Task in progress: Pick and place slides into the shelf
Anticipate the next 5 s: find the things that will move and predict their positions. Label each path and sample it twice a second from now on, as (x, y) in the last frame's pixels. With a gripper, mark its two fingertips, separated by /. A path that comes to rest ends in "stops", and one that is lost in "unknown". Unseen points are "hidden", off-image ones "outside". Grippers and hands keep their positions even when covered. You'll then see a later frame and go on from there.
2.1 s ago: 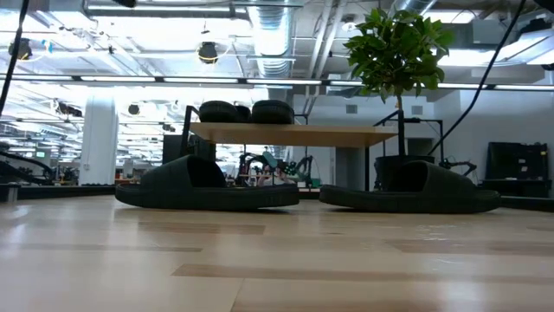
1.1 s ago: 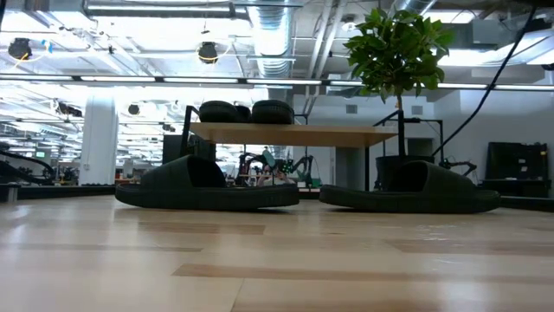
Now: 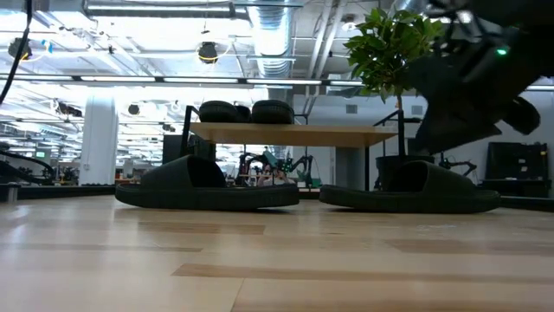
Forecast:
black slide sandal: (412, 191) (415, 191) (418, 191) (418, 191) (418, 191) (418, 191) (418, 192) (418, 193) (418, 192) (422, 192) (423, 176)
robot's right gripper: (415, 148)/(428, 150) (384, 151)/(408, 154) (407, 160)/(429, 160) (402, 148)/(424, 149) (412, 147)/(434, 145) (416, 150)/(437, 147) (424, 178)/(443, 169) (425, 184)/(441, 171) (434, 178)/(450, 164) (437, 195)/(446, 183) (463, 178)/(463, 178)

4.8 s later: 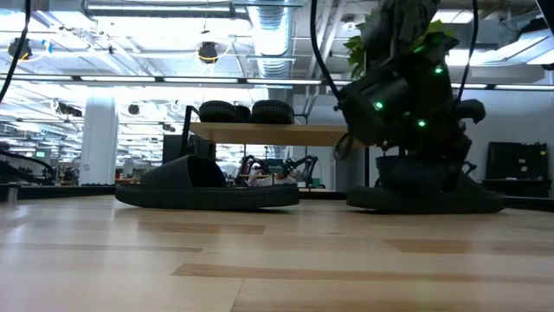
black slide sandal: (427, 192) (408, 135) (358, 35) (339, 37) (326, 48) (331, 44) (333, 80) (327, 95) (318, 104) (316, 107) (314, 110)
robot's right gripper: (454, 191)/(455, 190) (444, 140)/(444, 139) (362, 39)/(362, 39) (339, 43)/(339, 43) (330, 61)/(330, 61) (332, 54)/(332, 54) (330, 85)/(330, 85) (324, 108)/(324, 107) (316, 111)/(316, 111) (313, 112)/(314, 111) (311, 114)/(314, 108)

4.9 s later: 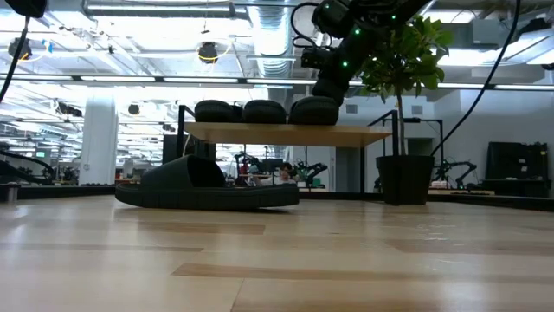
robot's left gripper: outside outside outside outside outside (116, 30)/outside (120, 123)/(127, 111) (107, 133)/(121, 125) (122, 163)/(138, 157) (128, 199)/(144, 196) (129, 202)/(130, 202)
robot's right gripper: (311, 114)/(313, 108) (308, 114)/(309, 104) (310, 85)/(314, 75) outside outside/(367, 18) (405, 65)/(409, 83) (407, 80)/(411, 94) (414, 79)/(415, 94) (417, 77)/(417, 93) (417, 78)/(417, 94) (419, 82)/(418, 98)

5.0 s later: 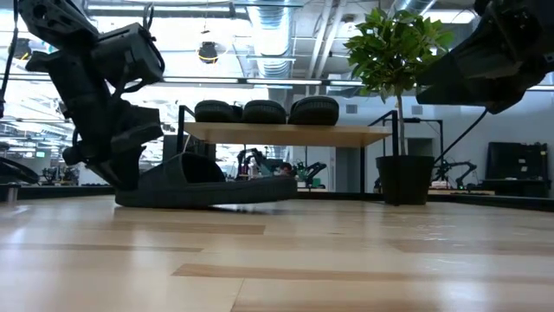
black slide sandal: (203, 184) (206, 187) (214, 185) (228, 176) (237, 165) (247, 154) (261, 103) (275, 51) (287, 10) (290, 9) (290, 5)
robot's left gripper: (129, 202)/(130, 202) (127, 197)/(128, 197) (138, 176)/(138, 176) (158, 140)/(159, 140) (173, 117)/(173, 117) (172, 117)/(172, 117) (194, 60)/(195, 60) (199, 33)/(199, 33) (200, 32)/(200, 31) (200, 32)/(201, 32) (202, 29)/(206, 19)
robot's right gripper: (419, 82)/(418, 98) (410, 92)/(411, 108) (382, 109)/(390, 125) (339, 94)/(348, 110) (295, 80)/(307, 69) (359, 28)/outside (413, 16)/outside (427, 21)/outside (400, 37)/outside (372, 29)/(372, 3) (349, 13)/(350, 2)

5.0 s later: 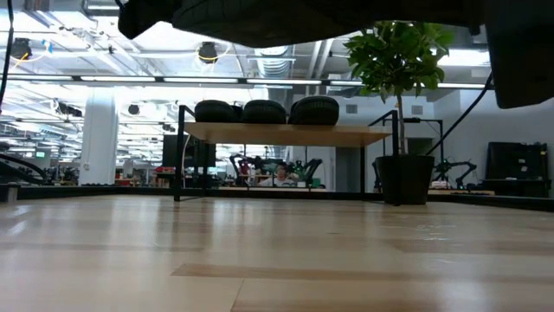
black slide sandal: (290, 5) (294, 21) (293, 35) (303, 20) (325, 9) (340, 16) (349, 43) (368, 76) (377, 90) (370, 90) (365, 91)
robot's left gripper: (202, 29)/(206, 19) outside outside outside outside outside stops
robot's right gripper: (349, 13)/(350, 2) (351, 14)/(352, 4) (335, 37)/(337, 28) outside outside (370, 5)/(372, 1) (368, 24)/(370, 19) (398, 61)/(399, 58) (399, 81)/(401, 77) (394, 79)/(395, 75) (385, 78)/(386, 74)

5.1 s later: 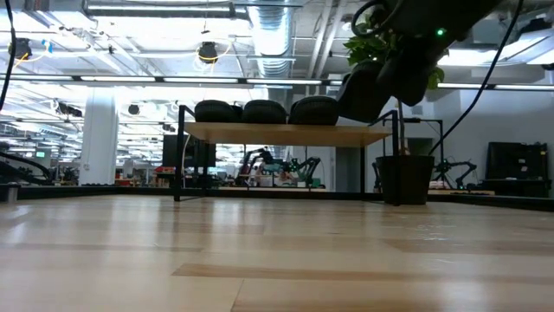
black slide sandal: (365, 91) (364, 95) (367, 101) stops
robot's right gripper: (383, 79)/(385, 75) (379, 90)/(380, 86) (380, 103)/(381, 99) (378, 122)/(379, 118) (377, 123)/(380, 110) (375, 120)/(379, 99) (363, 81)/(370, 60) outside outside outside (344, 60)/(344, 60)

